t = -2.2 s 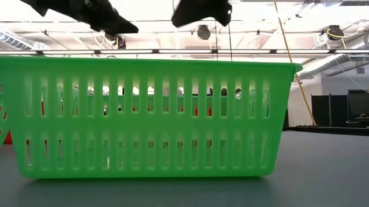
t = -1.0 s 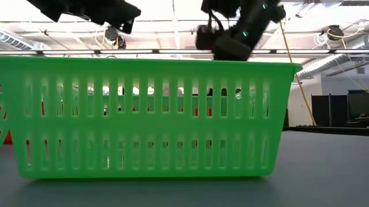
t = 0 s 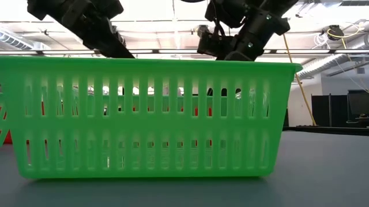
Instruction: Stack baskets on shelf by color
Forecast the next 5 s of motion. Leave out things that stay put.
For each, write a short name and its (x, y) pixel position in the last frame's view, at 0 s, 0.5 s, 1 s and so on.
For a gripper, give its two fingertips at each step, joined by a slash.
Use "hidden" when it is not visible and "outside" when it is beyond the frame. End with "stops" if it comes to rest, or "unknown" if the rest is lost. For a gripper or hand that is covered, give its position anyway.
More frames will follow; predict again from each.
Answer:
green plastic basket: (148, 117) (151, 116) (167, 113) (182, 105) stops
robot's left gripper: (134, 61)/(130, 57) (133, 63)/(129, 60) (131, 66)/(127, 64) (131, 66)/(128, 63) (127, 72)/(125, 71) (127, 72)/(125, 71) (127, 72)/(125, 71) (128, 72)/(126, 71) (127, 73)/(126, 72) (127, 73)/(125, 72) (132, 67)/(131, 65)
robot's right gripper: (205, 109)/(204, 107) (206, 117)/(206, 116) (190, 57)/(190, 57) (227, 48)/(227, 48) (238, 81)/(238, 81) (242, 90)/(242, 88) (238, 80)/(237, 76) (233, 70)/(234, 69) (242, 87)/(243, 85) (247, 88)/(247, 87) (210, 28)/(209, 30)

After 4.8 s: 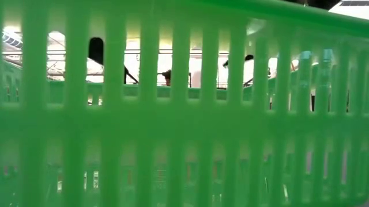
red plastic basket: hidden hidden hidden hidden hidden (199, 66) (205, 44) (195, 44) (186, 45) (187, 64) (196, 82)
robot's left gripper: (127, 72)/(126, 71) (132, 58)/(125, 54) (137, 38)/(127, 32) (136, 42)/(129, 35) (141, 45)/(136, 39) (141, 46)/(137, 40) (141, 38)/(139, 33) (136, 22)/(134, 18) (134, 34)/(132, 31) (123, 58)/(121, 58) (125, 60)/(123, 60)
robot's right gripper: (222, 62)/(222, 62) (222, 4)/(217, 8) (250, 61)/(243, 57) (251, 89)/(237, 74) (237, 121)/(219, 101) (228, 101)/(227, 100) (224, 50)/(224, 50) (208, 24)/(208, 24) (175, 29)/(175, 29) (190, 70)/(190, 70) (202, 92)/(202, 92)

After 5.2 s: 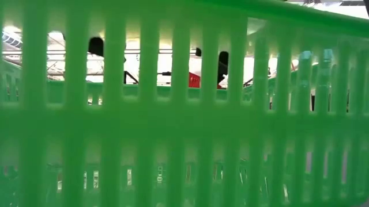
green plastic basket: (182, 105) (182, 105) (182, 105) (182, 105) (182, 105) (182, 105) (180, 105) (177, 105) stops
robot's left gripper: (126, 61)/(124, 61) (124, 63)/(123, 63) (120, 69)/(119, 68) (154, 44)/(155, 38) (168, 26)/(167, 11) outside (172, 29)/(175, 14) (164, 45)/(170, 33) (150, 57)/(155, 47) outside outside
robot's right gripper: (203, 92)/(203, 92) (202, 83)/(204, 83) (193, 39)/(192, 45) (230, 9)/(218, 13) outside outside (320, 63)/(289, 51) (328, 126)/(282, 94) (278, 111)/(246, 72) (247, 97)/(220, 65) (271, 56)/(254, 46)

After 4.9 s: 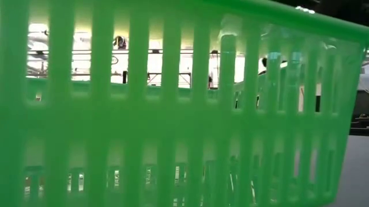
green plastic basket: (174, 105) (174, 105) (193, 80) (153, 32) (155, 28) (160, 42) (160, 74) (160, 94) (159, 99) stops
robot's left gripper: outside outside (101, 7)/outside (104, 30)/(103, 36) (91, 49)/(95, 47) (105, 49)/(108, 47) (106, 60)/(109, 60) (104, 62)/(108, 62) (102, 65)/(105, 65) (101, 66)/(104, 66) (101, 69)/(106, 70)
robot's right gripper: (265, 58)/(248, 46) (290, 61)/(262, 42) (243, 137)/(215, 113) (186, 81)/(186, 81) (167, 43)/(167, 43) (153, 59)/(153, 59) (156, 87)/(156, 87) (159, 93)/(160, 93) (151, 88)/(153, 89) (166, 70)/(169, 67) (171, 87)/(174, 84)

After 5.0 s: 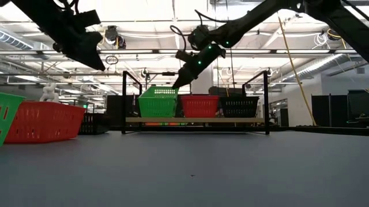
green plastic basket: (159, 99) (158, 101) (157, 102) (157, 105) stops
robot's left gripper: (101, 69)/(106, 70) (101, 69)/(106, 70) (101, 69)/(105, 71) (98, 71)/(102, 73) (92, 58)/(96, 57) (99, 37)/(101, 33) (93, 20)/(94, 15) (93, 19)/(94, 15) (95, 21)/(97, 17) (95, 25)/(96, 21) (95, 24)/(96, 19)
robot's right gripper: (171, 87)/(174, 84) (167, 85)/(168, 84) (166, 91)/(167, 91) (155, 74)/(156, 74) (108, 55)/(114, 56) (83, 66)/(93, 65) (82, 71)/(91, 71) (85, 105)/(93, 99) (89, 116)/(97, 111) (101, 116)/(107, 111) (81, 97)/(89, 92)

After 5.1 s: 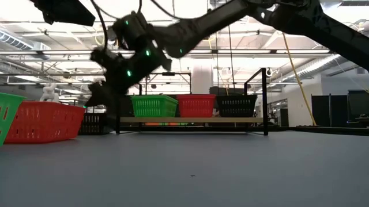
black plastic basket: (89, 124) (94, 108) (115, 80) (187, 57) (232, 81) (238, 91) (238, 97) (238, 103) stops
robot's left gripper: (95, 24)/(96, 19) (95, 24)/(96, 19) (94, 24)/(96, 20) (97, 19)/(99, 14) (104, 12)/(106, 7) stops
robot's right gripper: (84, 104)/(92, 98) (101, 132)/(105, 126) (112, 98)/(112, 98) (210, 66)/(210, 66) (248, 88)/(248, 88) (250, 93)/(250, 93) (246, 83)/(247, 81) (243, 69)/(244, 69) (257, 78)/(259, 77) (254, 79)/(256, 78) (226, 56)/(227, 58)

